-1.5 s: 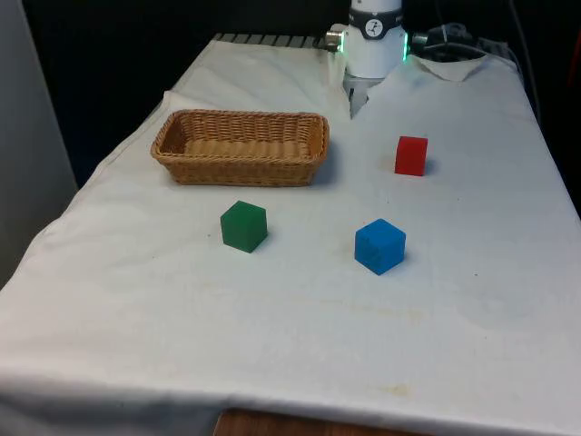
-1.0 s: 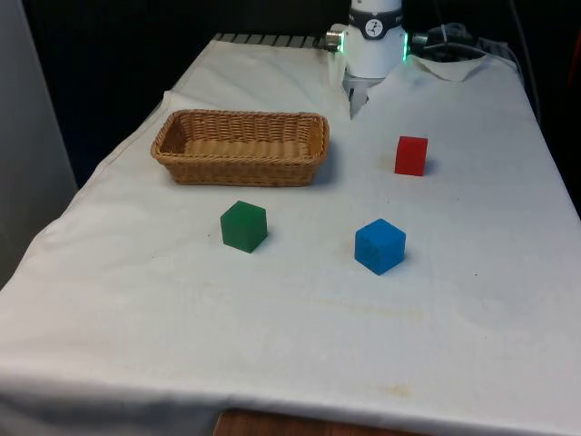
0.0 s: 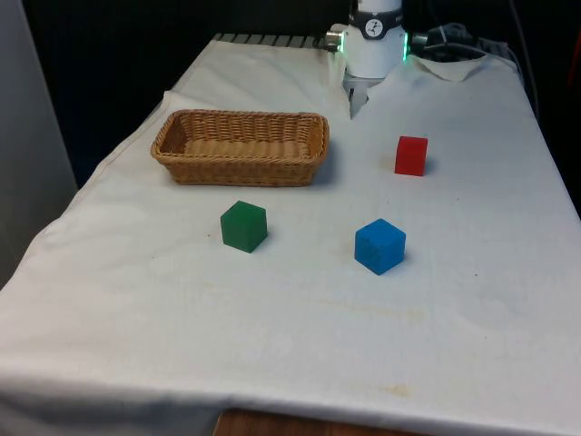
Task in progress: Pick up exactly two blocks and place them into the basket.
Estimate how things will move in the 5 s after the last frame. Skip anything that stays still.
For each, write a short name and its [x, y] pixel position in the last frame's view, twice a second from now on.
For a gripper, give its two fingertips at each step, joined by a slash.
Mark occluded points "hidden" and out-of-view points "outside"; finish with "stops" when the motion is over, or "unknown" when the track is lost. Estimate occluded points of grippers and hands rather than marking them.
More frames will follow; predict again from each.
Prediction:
red block: [411, 155] [411, 155] [411, 155] [411, 155] [411, 155] [411, 155] [411, 155] [411, 155] [409, 156] [407, 128] [394, 106]
black two-finger gripper: [355, 11]/[422, 14] [369, 35]/[433, 38] [382, 60]/[445, 62] [386, 89]/[446, 91] [386, 111]/[444, 114] [384, 129]/[440, 133] [382, 146]/[438, 152] [387, 154]/[432, 160] [392, 158]/[426, 162] [390, 130]/[424, 133] [377, 109]/[412, 110]

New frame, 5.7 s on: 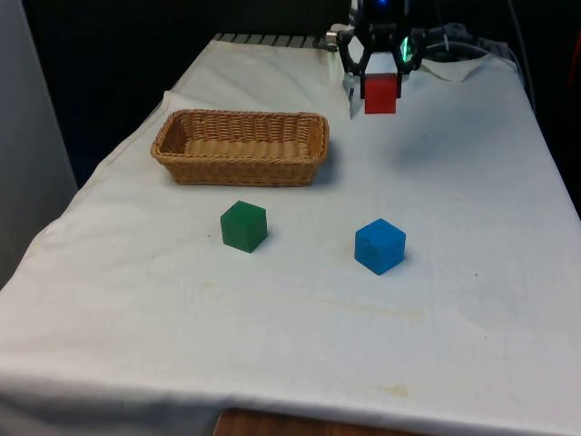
red block: [380, 94] [349, 117] [320, 122] [292, 127] [264, 132] [258, 141] stops
black two-finger gripper: [362, 98]/[399, 97] [330, 121]/[366, 122] [303, 124]/[337, 127] [275, 128]/[309, 133] [248, 132]/[281, 139] [239, 134]/[280, 142] [232, 128]/[283, 138] [241, 116]/[297, 125] [260, 100]/[318, 106] [275, 97]/[337, 104] [284, 108]/[349, 117]

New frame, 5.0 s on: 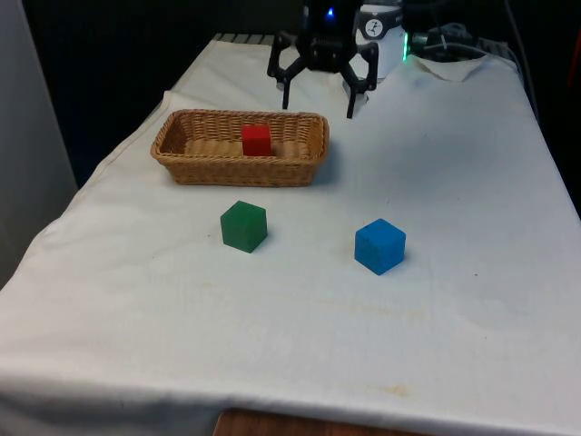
blue block: [379, 246] [379, 246] [379, 246] [379, 246] [379, 246] [379, 246] [379, 246] [379, 246] [383, 246] [388, 246] [392, 245]
black two-finger gripper: [284, 108]/[349, 117] [290, 126]/[355, 138] [306, 142]/[371, 154] [320, 150]/[386, 158] [337, 166]/[405, 172] [348, 187]/[417, 194] [345, 203]/[414, 212] [339, 218]/[408, 228] [344, 230]/[406, 239] [356, 240]/[407, 246] [365, 247]/[409, 252]

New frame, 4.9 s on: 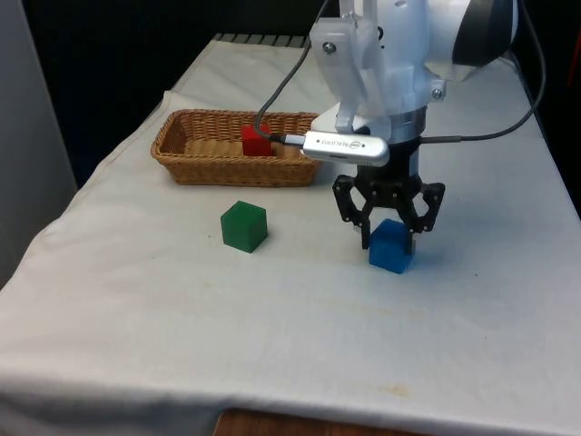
blue block: [392, 246] [393, 241] [392, 207] [382, 166] [364, 130] [341, 107] [325, 102] [312, 109] [299, 115] [292, 132] [291, 134]
black two-finger gripper: [365, 248]/[409, 253] [366, 243]/[409, 248] [366, 209]/[409, 213] [356, 166]/[400, 171] [339, 129]/[381, 133] [317, 106]/[359, 109] [302, 101]/[342, 104] [290, 109]/[329, 112] [279, 117]/[316, 119] [274, 133]/[310, 134] [273, 136]/[308, 137]

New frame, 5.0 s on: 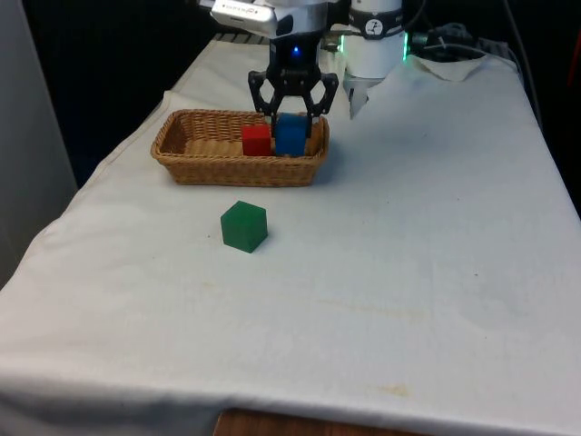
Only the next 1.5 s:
blue block: [291, 134] [288, 154] stops
black two-finger gripper: [273, 136]/[308, 137] [263, 132]/[320, 134] [269, 115]/[328, 114] [295, 86]/[358, 86]

